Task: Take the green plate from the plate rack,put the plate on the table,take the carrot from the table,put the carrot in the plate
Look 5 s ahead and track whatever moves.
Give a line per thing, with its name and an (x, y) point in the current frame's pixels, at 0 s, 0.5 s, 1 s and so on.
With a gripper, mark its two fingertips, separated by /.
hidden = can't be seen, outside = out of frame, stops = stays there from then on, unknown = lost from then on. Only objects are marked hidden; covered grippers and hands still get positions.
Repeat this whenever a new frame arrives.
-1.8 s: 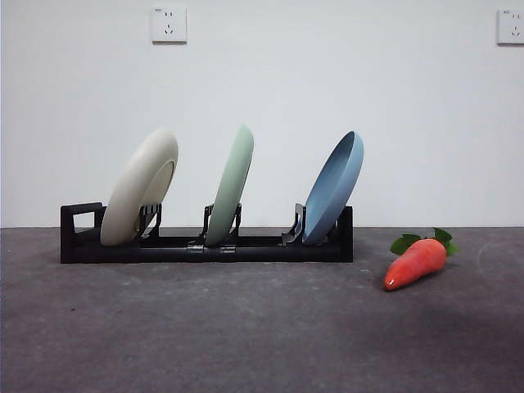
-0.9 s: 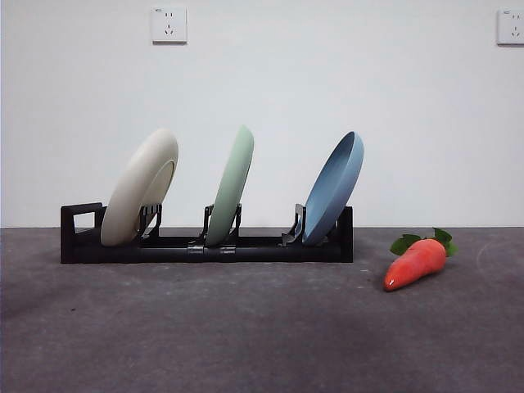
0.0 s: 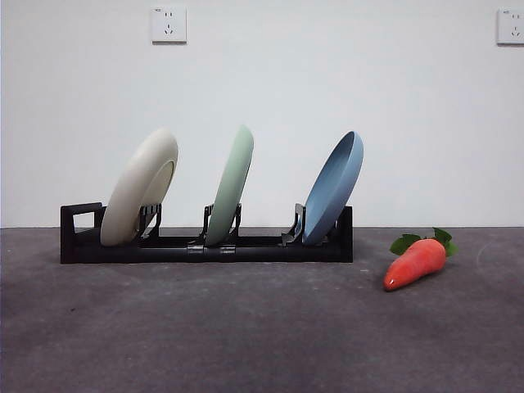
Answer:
green plate: (230, 185) (230, 185) (230, 185) (230, 185) (233, 183) (231, 142) (223, 76) (208, 142) (208, 254) (222, 291) (222, 291)
left gripper: outside outside (187, 46)/(237, 30) (224, 127)/(266, 122) (242, 145)/(262, 145) (248, 105)/(257, 107) (248, 30)/(256, 32) (239, 110)/(246, 119) (241, 258)/(248, 277) (277, 274)/(288, 297) outside
right gripper: outside outside outside outside outside outside outside outside outside (469, 81)/(522, 99) (420, 197)/(496, 214)

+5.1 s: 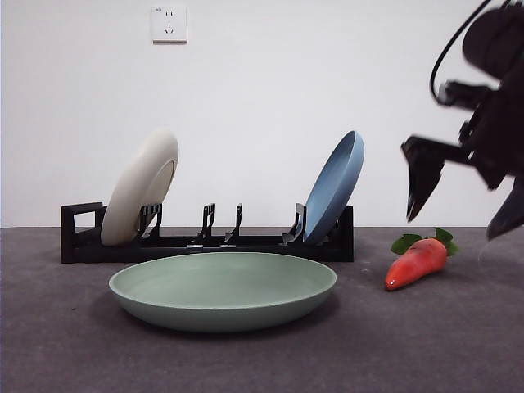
orange carrot with green leaves: (420, 259) (421, 259) (452, 250) (244, 197) (224, 273) stops
right gripper: (409, 221)/(489, 238) (392, 254)/(461, 267) (424, 244)/(464, 238) (222, 184)/(261, 187) (209, 259)/(243, 262) (243, 129)/(321, 169) outside outside outside outside outside

